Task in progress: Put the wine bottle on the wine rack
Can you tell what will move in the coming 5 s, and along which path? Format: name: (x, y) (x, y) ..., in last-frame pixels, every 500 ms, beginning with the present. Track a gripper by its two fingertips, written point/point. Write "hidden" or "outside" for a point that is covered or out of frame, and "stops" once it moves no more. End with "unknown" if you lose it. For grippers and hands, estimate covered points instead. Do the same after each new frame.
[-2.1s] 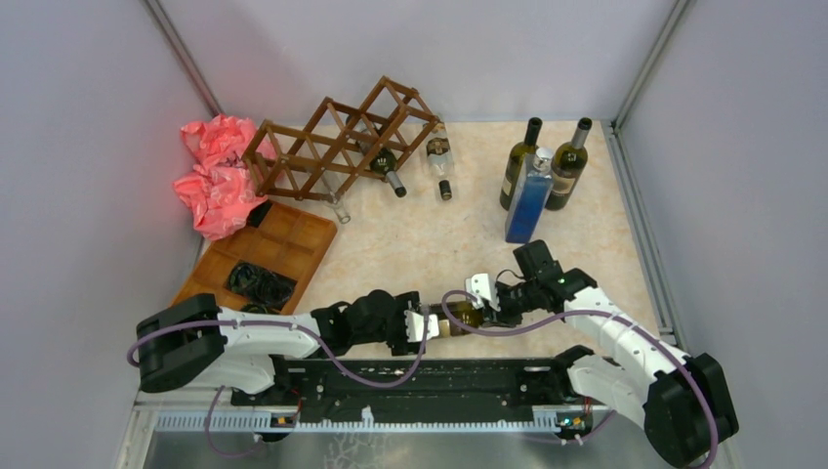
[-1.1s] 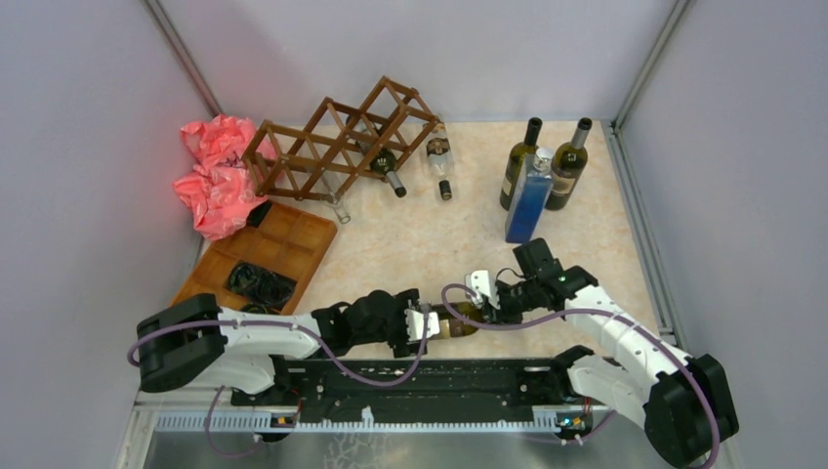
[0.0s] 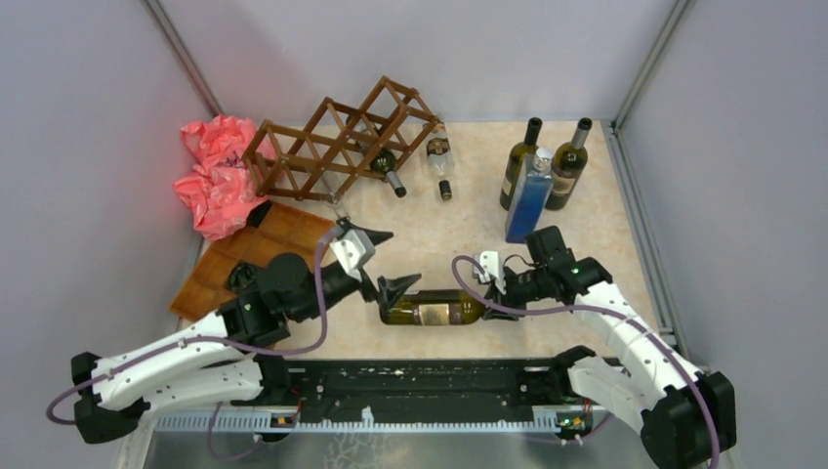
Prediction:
green wine bottle: (440, 308) (432, 277) (431, 229) (432, 187) (430, 161) (428, 158) (422, 152) (413, 142) (406, 133) (404, 129) (402, 127)
robot's left gripper: (393, 234)/(420, 272) (374, 208)/(404, 234) (364, 210)/(394, 234) (356, 211)/(387, 234) stops
robot's right gripper: (482, 313)/(482, 303) (476, 289)/(478, 279) (468, 254)/(473, 245) (469, 212)/(476, 204) (461, 195)/(469, 189) (453, 194)/(462, 189) (447, 187)/(455, 183) (433, 178)/(441, 174) (421, 165)/(429, 162) (415, 160)/(424, 157) (408, 155)/(420, 152)

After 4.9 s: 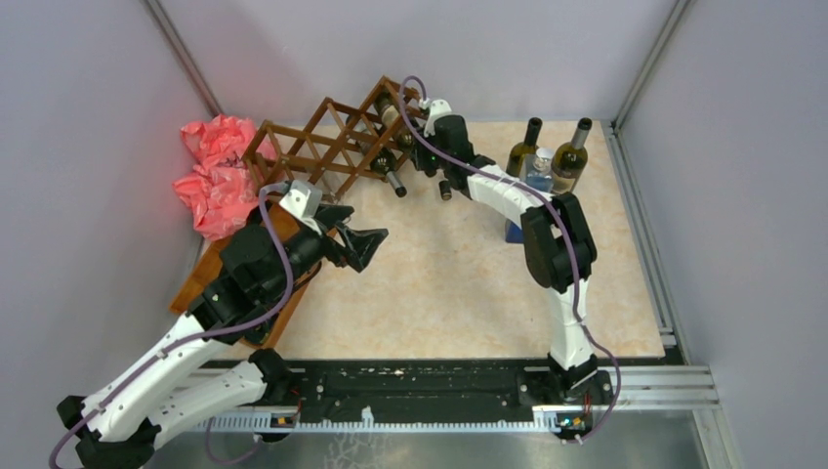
robot's left gripper: (354, 208)/(386, 229) (352, 210)/(383, 231) (356, 211)/(383, 232) (378, 131)/(400, 135) (424, 143)/(455, 147) (402, 172)/(437, 198) (353, 161)/(391, 182) (349, 172)/(385, 193) stops
robot's right gripper: (410, 155)/(419, 153) (405, 144)/(427, 136) (414, 165)/(439, 146) (448, 250)/(451, 206) (472, 255)/(474, 214) (479, 257)/(482, 215) (486, 266)/(492, 220) (488, 260)/(497, 217) (490, 256)/(500, 214) stops

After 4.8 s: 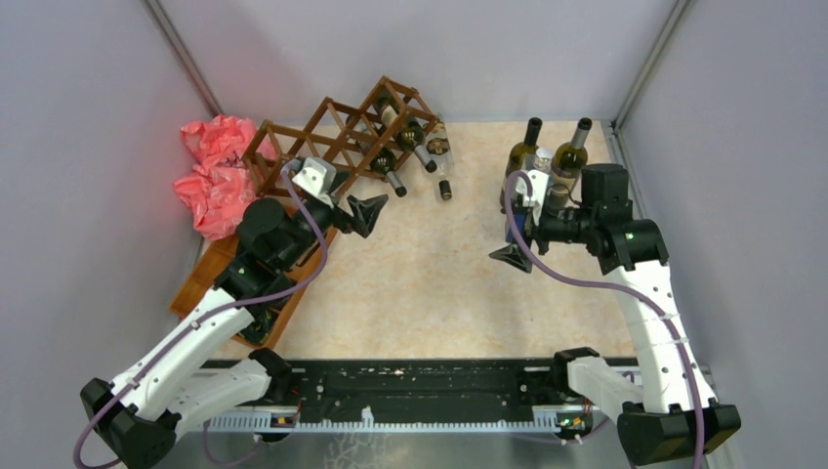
robot's right gripper: (490, 252)/(501, 212) (490, 252)/(501, 212) (491, 252)/(502, 211) (491, 252)/(503, 211) (491, 252)/(503, 211) (491, 252)/(503, 211) (491, 251)/(503, 211) (492, 250)/(504, 209) (492, 250)/(505, 209) (498, 244)/(512, 201) (499, 243)/(514, 200)

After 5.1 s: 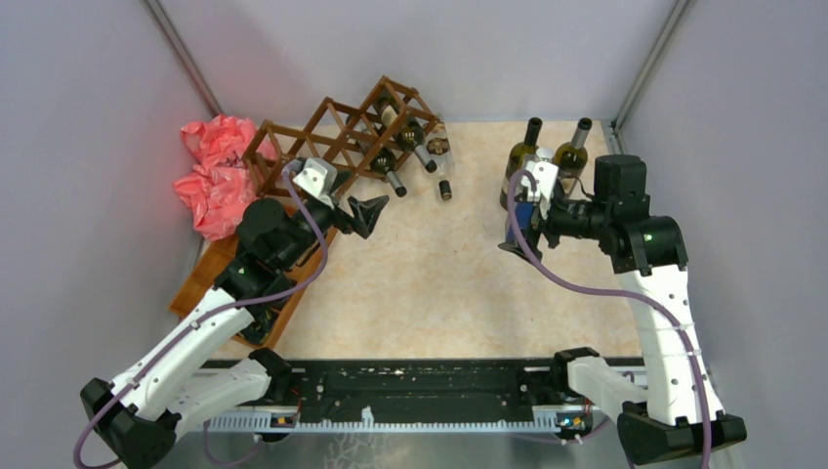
blue square bottle: (529, 198) (529, 198) (529, 198) (529, 198) (529, 198) (529, 198) (529, 198) (532, 200) (537, 207) (534, 222) (520, 238)
robot's right gripper: (499, 243)/(514, 200) (500, 243)/(515, 200) (500, 240)/(517, 199) (504, 213)/(526, 173) (524, 165)/(562, 138) (520, 166)/(559, 149) (519, 175)/(555, 166) (527, 173)/(554, 168) (534, 184)/(561, 178) (534, 198)/(560, 193) (526, 208)/(549, 205)

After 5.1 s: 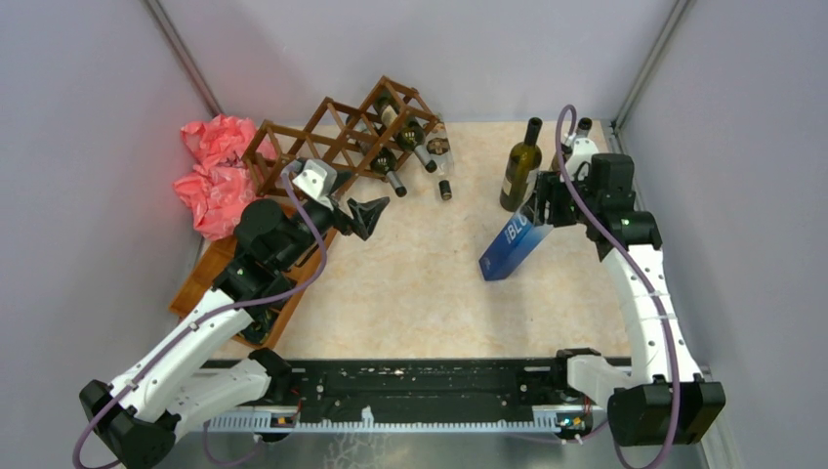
blue square bottle: (517, 240) (502, 245) (492, 250) (483, 253) (476, 257) stops
robot's left gripper: (352, 172)/(387, 197) (355, 173)/(388, 198) (358, 174)/(392, 200) (374, 182)/(403, 211) (394, 220)/(413, 246) (415, 274)/(429, 306) (416, 276)/(433, 306) (414, 272)/(433, 301) (413, 270)/(432, 299) (415, 272)/(433, 301) (417, 276)/(436, 304)
robot's right gripper: (524, 208)/(548, 205) (514, 213)/(535, 212) (509, 216)/(527, 217) (507, 218)/(523, 221) (503, 222)/(517, 226) stops

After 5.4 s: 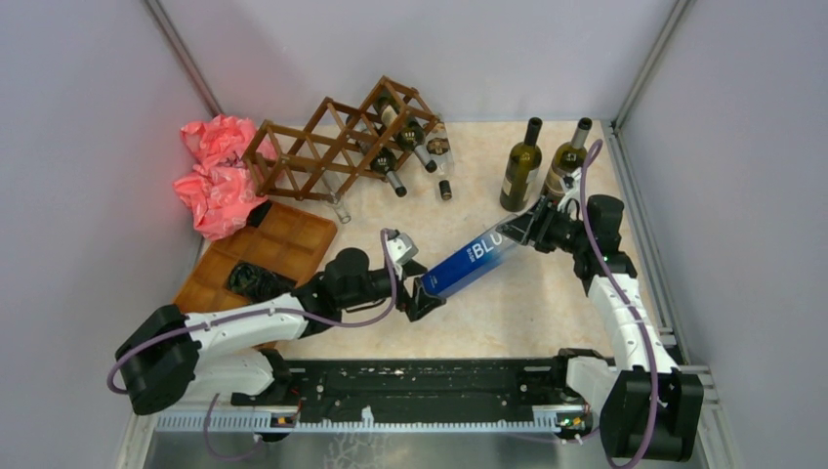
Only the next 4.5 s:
blue square bottle: (472, 259) (475, 257) (476, 256) (475, 258) (471, 262) (462, 272) (451, 280) (444, 294) (442, 305) (441, 312)
robot's left gripper: (428, 271)/(446, 300) (445, 264)/(461, 295) (450, 259)/(466, 289) (453, 266)/(465, 288) (446, 269)/(457, 291) (435, 280)/(445, 302) (423, 287)/(433, 311) (415, 296)/(423, 320) (414, 304)/(420, 328) (414, 310)/(419, 335)
robot's right gripper: (499, 226)/(513, 231) (499, 225)/(513, 229) (500, 225)/(513, 229) (499, 225)/(512, 230) (496, 229)/(508, 234) (493, 230)/(508, 233) (491, 235)/(506, 233) (490, 245)/(505, 237) (493, 254)/(508, 234) (499, 294)/(503, 253)

